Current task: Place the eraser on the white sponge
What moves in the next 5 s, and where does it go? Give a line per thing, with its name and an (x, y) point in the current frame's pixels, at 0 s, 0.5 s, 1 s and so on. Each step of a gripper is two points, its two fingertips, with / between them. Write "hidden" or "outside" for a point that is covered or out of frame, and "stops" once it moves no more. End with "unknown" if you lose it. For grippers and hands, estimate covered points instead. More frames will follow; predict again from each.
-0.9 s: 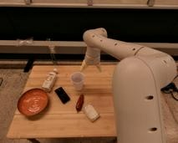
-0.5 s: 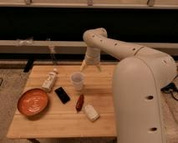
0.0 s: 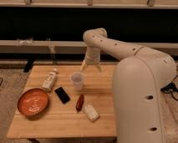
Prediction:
robot's right gripper: (81, 73)/(99, 72) (81, 73)/(99, 72) (81, 73)/(99, 72) (81, 73)/(99, 72) (80, 73)/(98, 71) (63, 78)/(82, 74) (49, 86)/(69, 80) (50, 94)/(68, 87) (52, 97)/(69, 90) (53, 98)/(68, 90) (53, 100)/(68, 90)

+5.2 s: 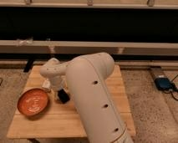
black rectangular eraser: (62, 95) (64, 95) (64, 92) (71, 96) (79, 99) (87, 103) (89, 107) (93, 109) (93, 109) (93, 110) (92, 110)
robot's right gripper: (54, 100)/(69, 91) (60, 99)/(66, 94) (62, 93)/(63, 93) (66, 91)/(67, 90) (77, 96)/(78, 96) (85, 103)/(86, 102) (88, 108)/(89, 107) (88, 110)/(96, 108) (83, 112)/(101, 106) (81, 111)/(100, 106) (82, 107)/(101, 106)

